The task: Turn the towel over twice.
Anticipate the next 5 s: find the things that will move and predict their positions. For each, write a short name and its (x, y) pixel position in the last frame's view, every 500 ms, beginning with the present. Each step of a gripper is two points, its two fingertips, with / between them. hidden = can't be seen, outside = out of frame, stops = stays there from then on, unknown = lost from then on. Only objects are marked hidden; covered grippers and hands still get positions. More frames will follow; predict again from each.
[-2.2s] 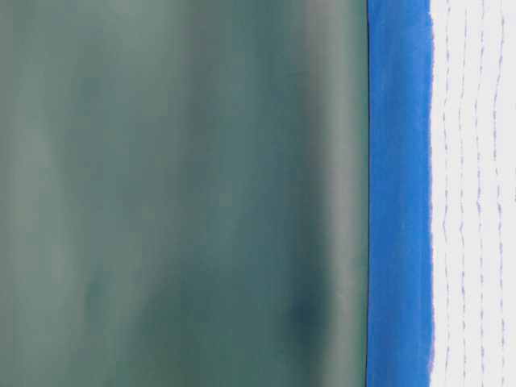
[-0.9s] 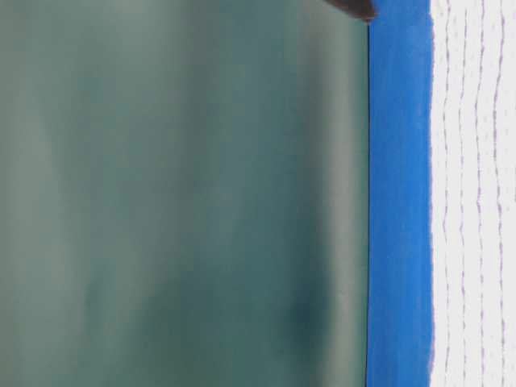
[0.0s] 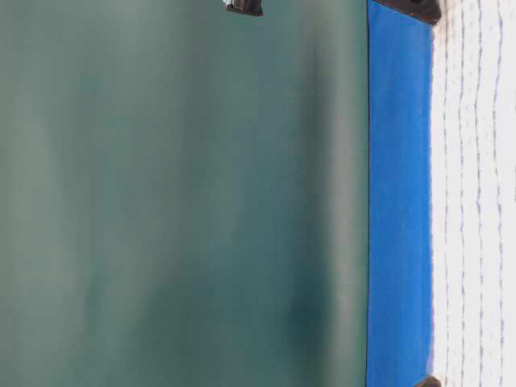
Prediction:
blue-striped white towel: (477, 193) (460, 195) (386, 202) (292, 198) (286, 195) (381, 194) (446, 193) (465, 193) (472, 193) stops
left gripper: (432, 377)/(439, 382) (396, 376)/(403, 381) (234, 355)/(238, 361) (152, 365)/(158, 370) (167, 374)/(174, 378) outside outside outside outside outside outside
right gripper: (434, 23)/(440, 16) (401, 25)/(407, 19) (275, 33)/(279, 27) (170, 25)/(176, 19) outside outside outside outside outside outside outside

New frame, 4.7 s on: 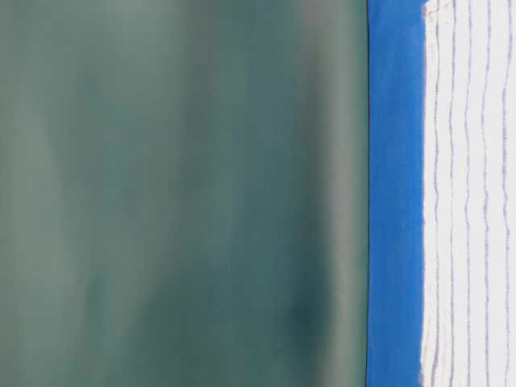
blue-striped white towel: (472, 193) (472, 193) (472, 193) (472, 193) (472, 193) (472, 194) (471, 194) (429, 196) (310, 196) (254, 197) (311, 198)
left gripper: outside outside outside outside (417, 349)/(425, 357) (420, 348)/(428, 355) (424, 354)/(432, 359) (337, 351)/(344, 356) (182, 342)/(188, 347) (124, 340)/(131, 344) (194, 341)/(202, 347)
right gripper: outside outside outside outside (418, 19)/(425, 12) (421, 23)/(428, 15) (422, 26)/(428, 19) (346, 30)/(351, 24) (201, 26)/(206, 19) (139, 18)/(144, 11) outside

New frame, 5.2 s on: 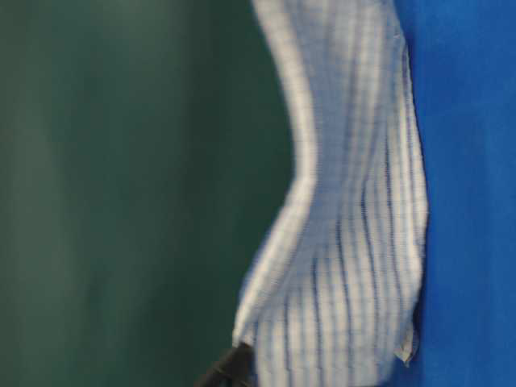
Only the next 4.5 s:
blue-striped white towel: (349, 198) (444, 191) (472, 194) stops

